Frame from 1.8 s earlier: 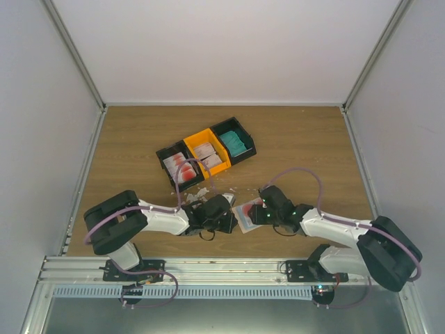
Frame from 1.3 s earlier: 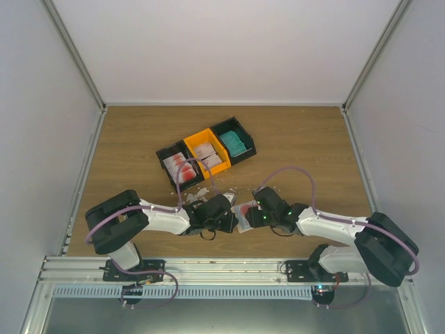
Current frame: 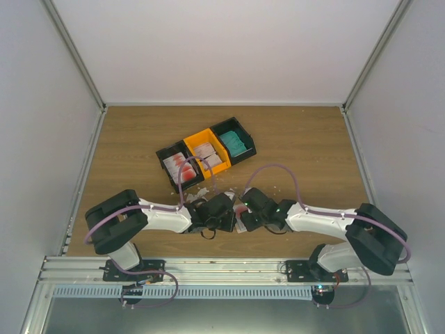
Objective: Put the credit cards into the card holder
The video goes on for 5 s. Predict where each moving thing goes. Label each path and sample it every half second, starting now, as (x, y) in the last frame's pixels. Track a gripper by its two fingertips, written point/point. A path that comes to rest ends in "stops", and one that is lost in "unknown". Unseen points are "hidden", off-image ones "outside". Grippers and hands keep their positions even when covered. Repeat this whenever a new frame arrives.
beige card holder: (253, 213) (253, 213) (253, 213) (253, 213) (252, 213) (247, 213) (237, 214) (231, 217) (230, 218) stops
robot's left gripper: (233, 220)/(235, 220) (230, 219)/(233, 220) (231, 221)/(235, 222) (245, 216)/(248, 217) (241, 216)/(244, 216) (241, 216)/(244, 217) (239, 216)/(242, 217) (226, 220)/(230, 220) (216, 213)/(224, 213) (200, 219)/(208, 218) (210, 219)/(215, 219)
robot's right gripper: (241, 220)/(250, 215) (248, 203)/(264, 200) (269, 205)/(285, 207) (268, 206)/(282, 210) (261, 208)/(272, 211) (255, 207)/(264, 209) (249, 209)/(255, 210) (241, 216)/(246, 217) (246, 208)/(255, 209) (241, 212)/(250, 212) (237, 214)/(244, 216)

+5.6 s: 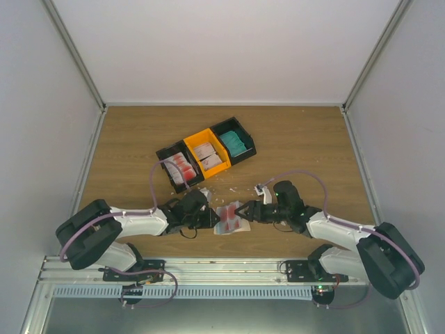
beige card holder: (230, 219) (232, 219) (234, 219) (235, 220) (235, 220) (234, 220) (230, 221) (224, 222) (220, 223) (221, 222) (227, 218)
robot's left gripper: (214, 220)/(219, 219) (216, 219)/(221, 219) (216, 219)/(221, 219) (218, 220)/(223, 220) (222, 221)/(227, 221) (213, 212)/(220, 212) (215, 198)/(220, 198) (206, 195)/(212, 194) (183, 187)/(191, 185) (180, 192)/(189, 189) (189, 193)/(202, 190)
robot's right gripper: (235, 212)/(245, 214) (234, 212)/(246, 215) (237, 212)/(249, 214) (232, 213)/(244, 214) (225, 216)/(236, 217) (228, 213)/(237, 213) (221, 226)/(231, 224) (206, 229)/(217, 225) (194, 232)/(206, 224) (193, 238)/(206, 229) (213, 239)/(228, 231)

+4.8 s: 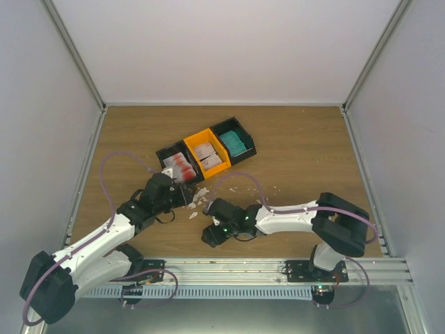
beige card holder: (224, 221) (230, 213) (231, 204) (238, 204) (245, 205) (238, 203) (230, 200) (221, 197) (225, 199) (228, 200) (231, 199)
robot's left gripper: (184, 191)/(195, 188) (196, 197)/(209, 195) (212, 194)/(226, 194) (219, 200)/(240, 209) (222, 200)/(245, 209) (222, 200)/(239, 206) (215, 200)/(224, 202) (216, 194)/(216, 194) (220, 194)/(221, 194) (225, 197)/(225, 197) (229, 201)/(233, 202)
robot's right gripper: (202, 239)/(216, 230) (229, 228)/(242, 225) (241, 210)/(251, 209) (243, 201)/(255, 200) (259, 203)/(271, 205) (260, 202)/(272, 205) (258, 200)/(269, 202) (239, 199)/(252, 196) (222, 198)/(235, 191) (230, 190)/(241, 187) (239, 189)/(249, 188)

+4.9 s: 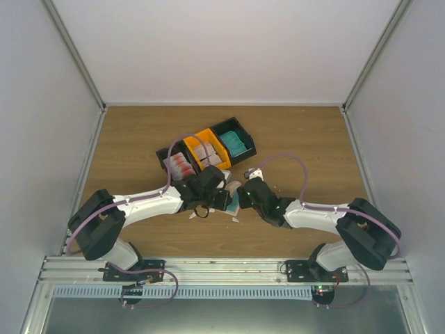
beige card holder: (230, 199) (232, 200) (233, 200) (232, 200) (233, 200) (235, 200) (239, 195) (247, 179) (251, 167) (254, 158) (253, 151)
robot's left gripper: (228, 200)/(232, 201) (234, 205)/(240, 206) (236, 207)/(241, 209) (231, 198)/(239, 199) (216, 199)/(225, 198) (222, 203)/(230, 202) (234, 200)/(235, 200) (243, 169)/(245, 171) (242, 163)/(243, 166) (245, 159)/(245, 161) (229, 140)/(245, 170)
robot's right gripper: (237, 189)/(248, 187) (246, 195)/(256, 194) (249, 200)/(258, 200) (238, 196)/(243, 196) (235, 197)/(240, 197) (240, 202)/(245, 202) (244, 197)/(251, 197) (260, 168)/(274, 171) (265, 162)/(270, 172) (257, 163)/(260, 172) (265, 159)/(266, 161)

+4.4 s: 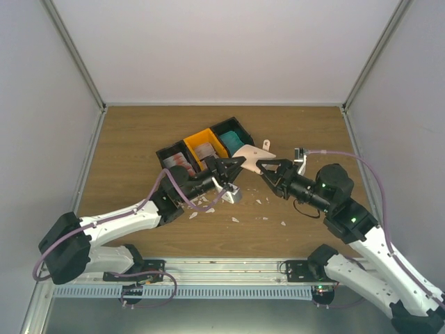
beige card holder: (254, 159) (253, 152) (253, 145) (247, 153) (240, 165) (244, 189) (247, 210) (245, 210) stops
robot's left gripper: (244, 159)/(245, 162) (233, 144)/(246, 171) (228, 148)/(240, 164) (240, 156)/(242, 158) (236, 164)/(237, 164) (248, 201)/(249, 202) (241, 206)/(248, 209) (222, 192)/(236, 197) (201, 190)/(223, 193) (197, 188)/(217, 191) (215, 210)/(221, 209)
robot's right gripper: (257, 162)/(260, 172) (263, 161)/(264, 162) (265, 154)/(265, 154) (253, 166)/(253, 166) (258, 179)/(263, 180) (258, 189)/(274, 191) (260, 204)/(274, 204) (255, 204)/(267, 203) (251, 205)/(259, 203) (255, 202)/(256, 202) (247, 208)/(248, 208)

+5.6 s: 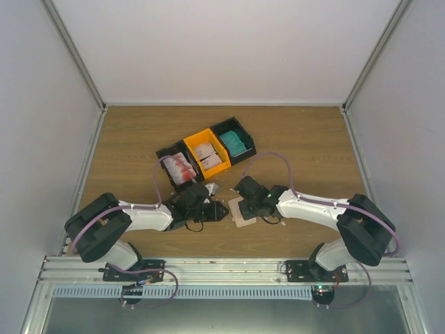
robot's left gripper: (223, 212)/(228, 212) (224, 214)/(230, 213) (225, 214)/(231, 214) (226, 215)/(232, 215) (227, 215)/(232, 215) (229, 214)/(234, 214) (230, 214)/(234, 214) (230, 214)/(234, 214) (231, 214)/(235, 213) (230, 212)/(235, 211) (208, 183)/(230, 185)
robot's right gripper: (246, 208)/(249, 207) (245, 207)/(249, 206) (246, 206)/(247, 206) (245, 206)/(246, 206) (244, 207)/(244, 207) (242, 207)/(242, 207) (241, 207)/(241, 207) (242, 209)/(242, 209) (242, 210)/(242, 210) (242, 213)/(249, 213) (253, 181)/(276, 180)

